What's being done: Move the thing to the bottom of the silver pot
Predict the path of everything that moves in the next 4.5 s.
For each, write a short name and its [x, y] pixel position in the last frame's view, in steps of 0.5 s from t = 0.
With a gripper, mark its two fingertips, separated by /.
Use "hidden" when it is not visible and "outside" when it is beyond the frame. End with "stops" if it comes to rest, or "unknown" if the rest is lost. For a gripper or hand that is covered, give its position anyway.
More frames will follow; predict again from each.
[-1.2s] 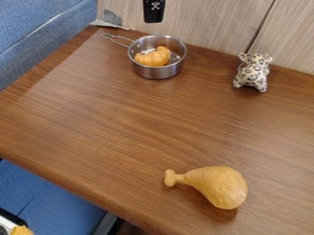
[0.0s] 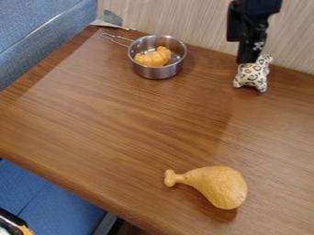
leopard plush toy: [252, 73] [251, 72] [247, 69] [244, 67] [243, 59] [179, 21] [99, 54] [77, 87] [84, 94] [89, 95]
black robot gripper: [246, 62]/[233, 40] [266, 77]/[252, 56] [254, 79]/[242, 60] [250, 76]/[243, 62] [253, 63]/[247, 52] [188, 26]/[185, 14] [108, 58]/[108, 46] [86, 91]/[87, 79] [98, 101]/[94, 84] [106, 105]/[100, 83]

